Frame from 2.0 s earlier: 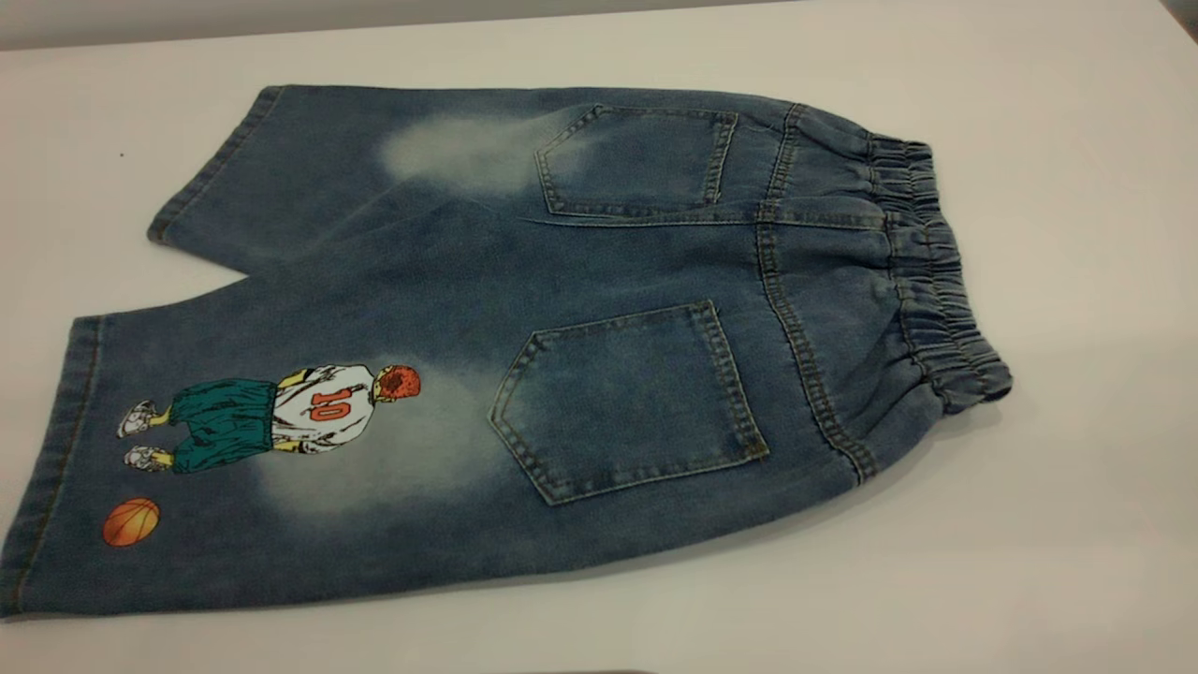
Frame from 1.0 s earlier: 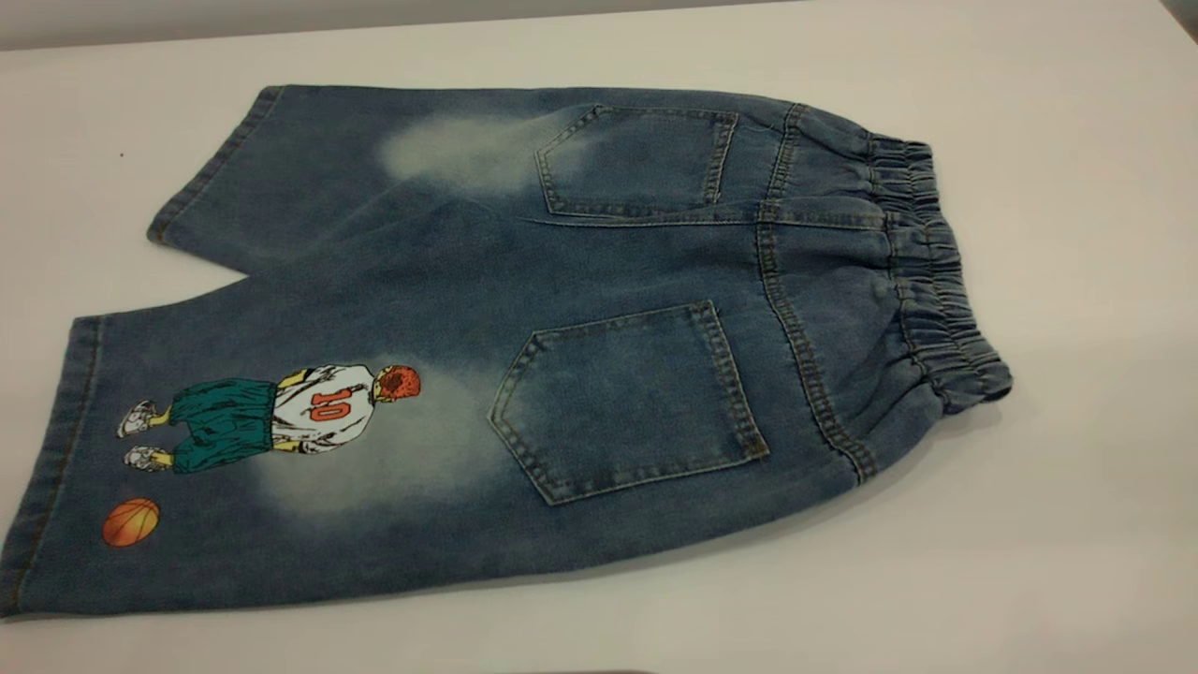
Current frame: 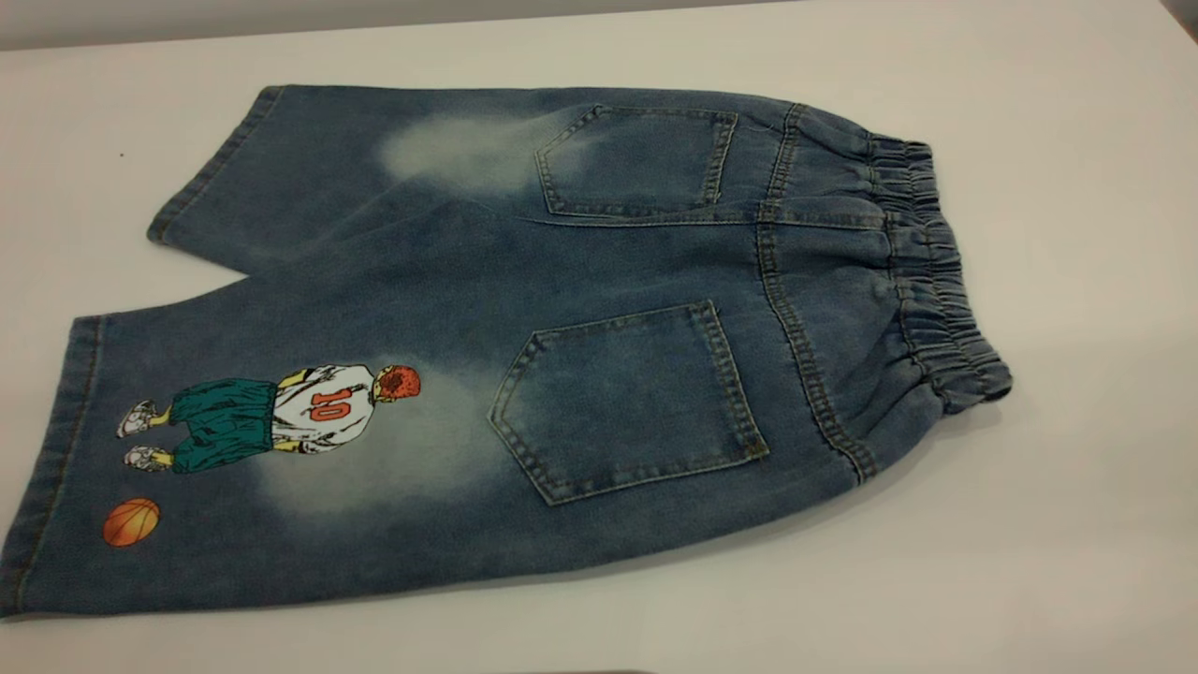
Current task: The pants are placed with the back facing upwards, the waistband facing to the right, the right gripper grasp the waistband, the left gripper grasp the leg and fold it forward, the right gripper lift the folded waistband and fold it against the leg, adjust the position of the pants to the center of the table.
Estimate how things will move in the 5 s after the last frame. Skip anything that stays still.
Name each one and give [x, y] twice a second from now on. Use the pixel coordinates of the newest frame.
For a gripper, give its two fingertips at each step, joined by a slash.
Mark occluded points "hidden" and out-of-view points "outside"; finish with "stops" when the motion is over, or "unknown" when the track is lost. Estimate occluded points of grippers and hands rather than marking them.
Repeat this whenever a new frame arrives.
left gripper: outside outside outside outside outside [204, 264]/[230, 230] [204, 264]/[230, 230] [176, 277]/[203, 245] [98, 404]/[117, 378] [69, 553]/[80, 509] outside
right gripper: outside outside [1161, 154]/[1172, 204] [1101, 202]/[1131, 260] [1023, 265]/[1078, 335] [945, 329]/[1024, 409] [917, 320]/[986, 403] [924, 343]/[963, 389] [935, 356]/[959, 381] stops

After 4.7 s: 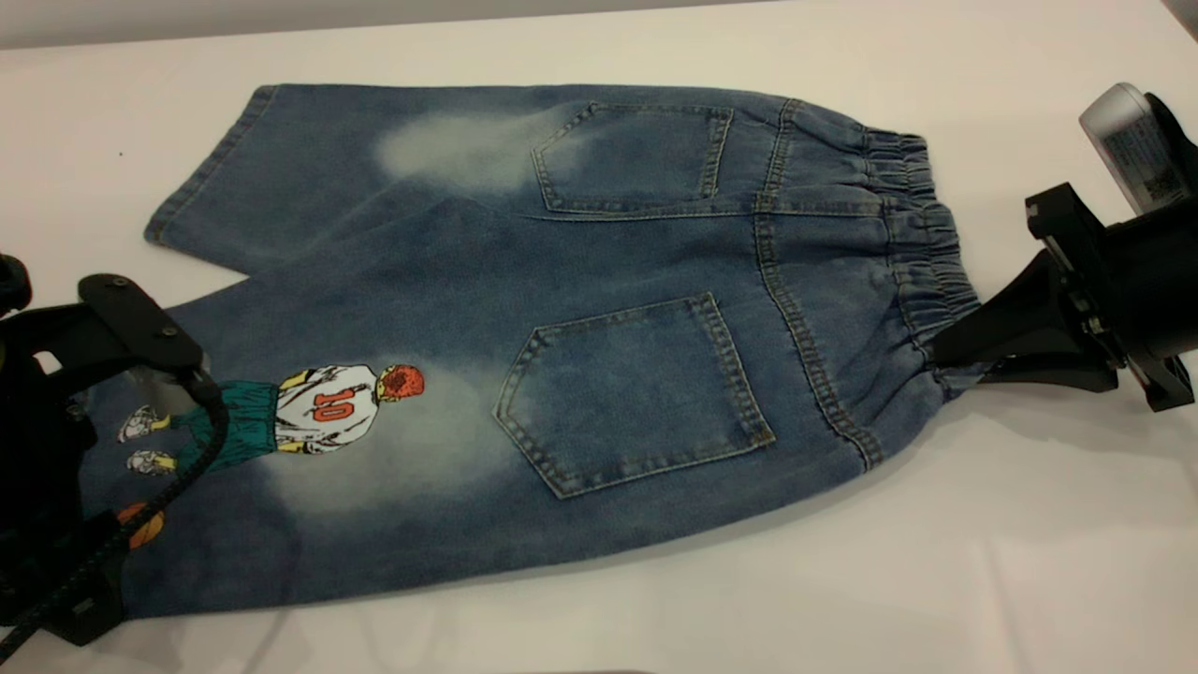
blue denim pants: [502, 335] [511, 330] [520, 326] [533, 314] [558, 275] [584, 235] [598, 212] stops
left gripper: [56, 618]/[64, 567] outside outside outside outside outside [285, 89]/[298, 76] [298, 92]/[312, 77] stops
right gripper: [932, 352]/[955, 376] [940, 345]/[962, 373] [948, 339]/[969, 370] [957, 323]/[977, 356] [968, 271]/[986, 301] [980, 220]/[996, 246] [981, 174]/[998, 206] [962, 129]/[987, 189] [921, 72]/[962, 191] [872, 222]/[957, 328] [861, 230]/[938, 339]

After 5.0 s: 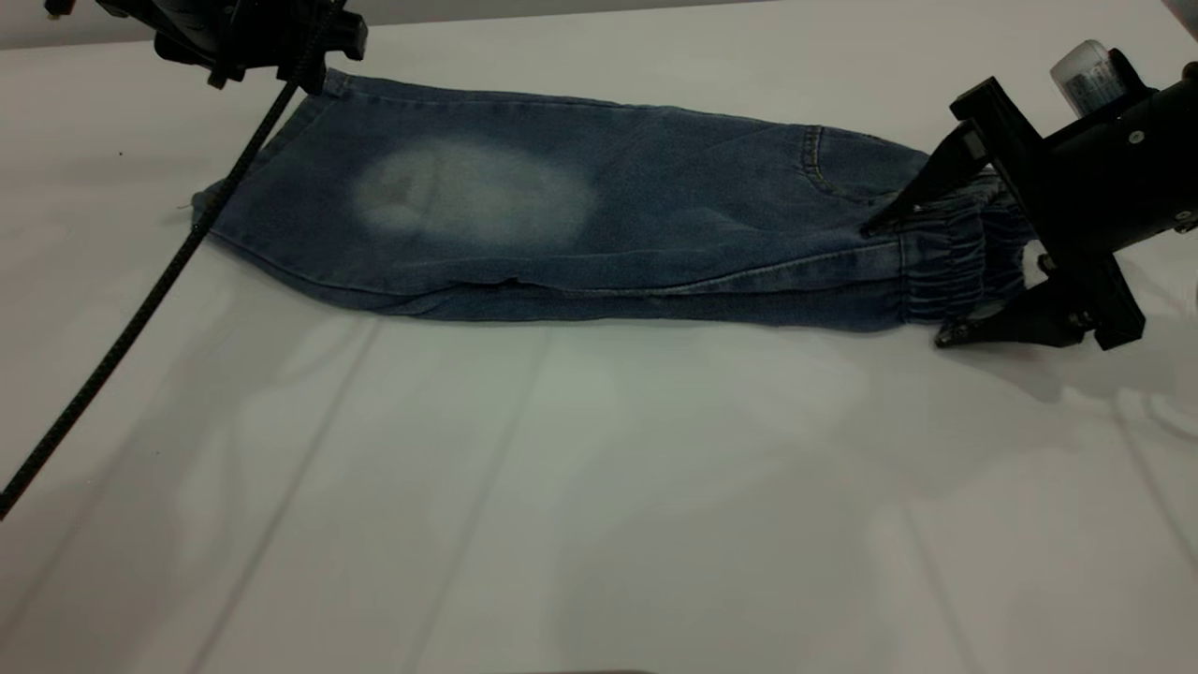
blue denim pants: [595, 215] [601, 216] [608, 217] [614, 217] [645, 208] [656, 198] [658, 206] [638, 220] [619, 238] [611, 247] [593, 255]
left gripper: [307, 94]/[320, 80] [468, 150]/[477, 130] [628, 206]/[634, 180] [789, 262]/[791, 230] [785, 279]/[793, 246] [740, 262]/[759, 234] [751, 271]/[769, 243] outside outside outside outside
right gripper: [861, 230]/[938, 339] [845, 173]/[907, 253] [829, 116]/[876, 168] [813, 58]/[845, 82] [816, 11]/[846, 34] outside outside outside [612, 113]/[631, 133] [549, 162]/[573, 180] [413, 194]/[468, 195]

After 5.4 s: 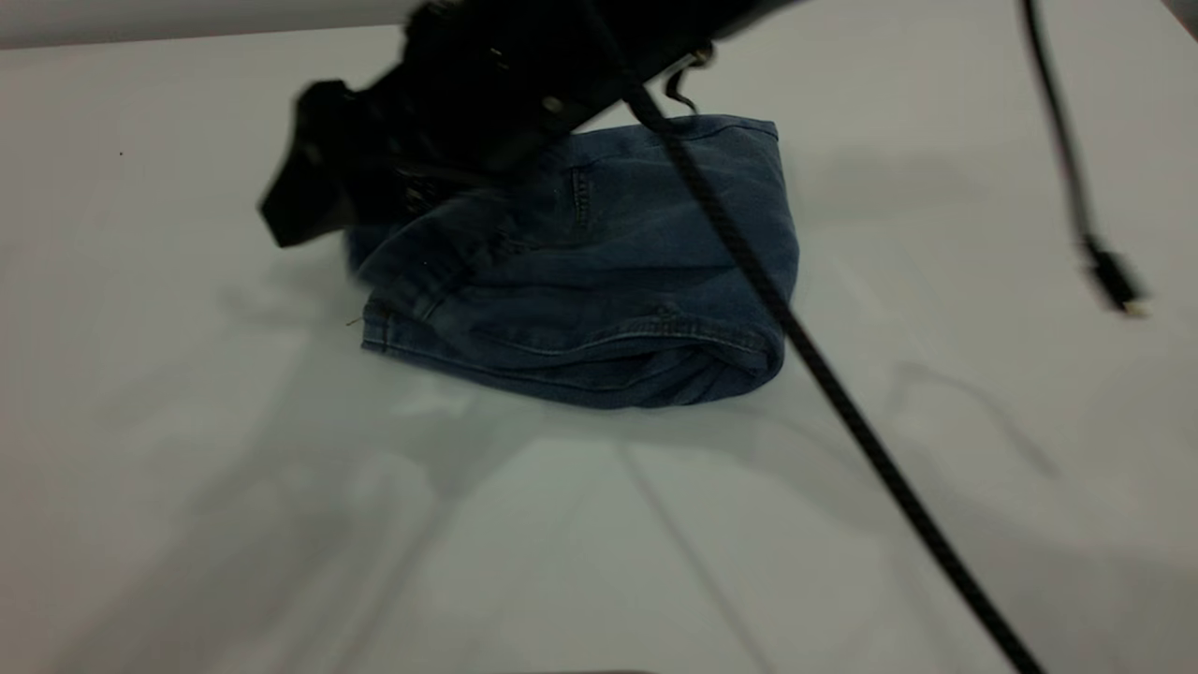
blue denim pants: [577, 260] [565, 264] [565, 264] [565, 264] [575, 280] [591, 291] stops
right gripper: [279, 236]/[371, 217] [355, 193]/[475, 191] [423, 153]/[548, 151] [464, 235]/[574, 247] [479, 309]/[585, 299] [480, 241]/[588, 218] outside outside outside outside outside

